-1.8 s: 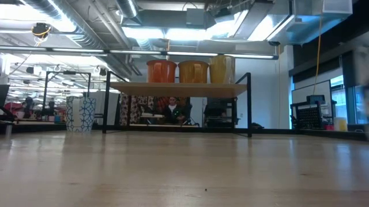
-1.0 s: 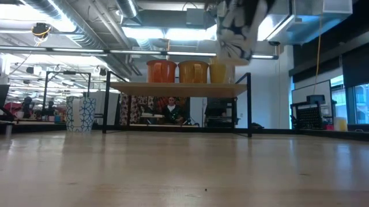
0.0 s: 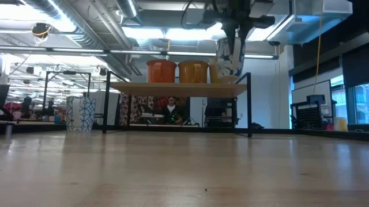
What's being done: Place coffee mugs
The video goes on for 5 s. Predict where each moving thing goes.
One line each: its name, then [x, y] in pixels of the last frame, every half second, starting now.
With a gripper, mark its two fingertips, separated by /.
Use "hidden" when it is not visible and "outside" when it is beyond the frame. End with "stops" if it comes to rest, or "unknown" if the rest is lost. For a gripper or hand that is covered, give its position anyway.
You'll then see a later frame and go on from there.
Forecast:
navy and white floral mug: [231, 58] [231, 64] [229, 66] stops
robot's right gripper: [232, 53]/[235, 53] [232, 61]/[235, 62] [231, 63]/[236, 63] [226, 61]/[240, 62] [224, 47]/[238, 49] [222, 23]/[236, 27] outside outside outside stops

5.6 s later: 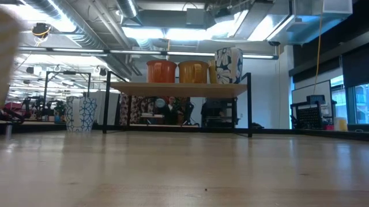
yellow and white patterned mug: [2, 59] [81, 48] [152, 39] [184, 41] [190, 51] [195, 62] [199, 63] [200, 66] stops
robot's left gripper: outside [74, 21]/[75, 17] [135, 33]/[138, 31] [178, 39]/[182, 37] [186, 52]/[189, 51] [189, 58]/[193, 57] [191, 56]/[195, 55] [191, 57]/[197, 56] [194, 53]/[202, 51] [197, 43]/[205, 40] [182, 49]/[190, 47]
robot's right gripper: outside outside [241, 6]/[248, 4] [244, 11]/[251, 9] stops

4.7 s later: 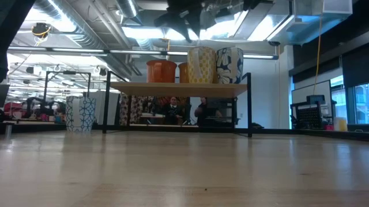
white mug with blue geometric pattern: [81, 114] [81, 114] [81, 114] [81, 114] [81, 114] [81, 114] [81, 114] [81, 114] [81, 114] [85, 114] [87, 108]
robot's left gripper: [192, 43]/[199, 40] [186, 54]/[194, 52] [188, 46]/[195, 43] [128, 22]/[133, 21] [82, 52]/[89, 51] [84, 79]/[90, 79] [89, 91]/[95, 92] [85, 97]/[89, 98] [85, 103]/[87, 104] [85, 107]/[86, 107] [85, 100]/[85, 100]

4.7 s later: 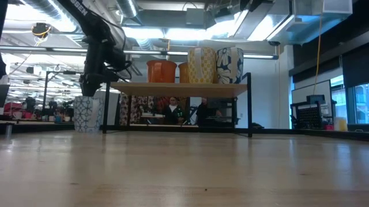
white mug with blue geometric pattern: [88, 114] [86, 103] [78, 80] [97, 26] [142, 18] [166, 39] [166, 58] [167, 62] [170, 65] [173, 66] [173, 67]
robot's left gripper: [87, 106]/[87, 106] [86, 92]/[86, 92] [80, 70]/[80, 70] [97, 25]/[97, 25] [141, 11]/[141, 11] [164, 38]/[164, 37] [165, 53]/[165, 53] [165, 56]/[165, 56] [168, 56]/[168, 55] [170, 55]/[170, 54] [171, 43]/[172, 42]
robot's right gripper: [241, 11]/[250, 12] [240, 11]/[250, 13] [239, 11]/[248, 12] [239, 11]/[248, 12] [242, 12]/[250, 13] [245, 15]/[253, 15] [247, 23]/[253, 22] stops

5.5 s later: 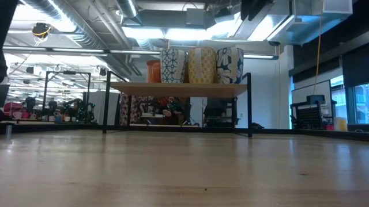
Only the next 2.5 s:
robot's left gripper: outside outside outside [105, 21]/[105, 21] [102, 31]/[102, 31] [91, 33]/[91, 33]
robot's right gripper: [242, 22]/[249, 22] [231, 8]/[239, 9] [228, 4]/[236, 9] [267, 34]/[272, 44] [290, 53]/[287, 64] [302, 46]/[294, 60]

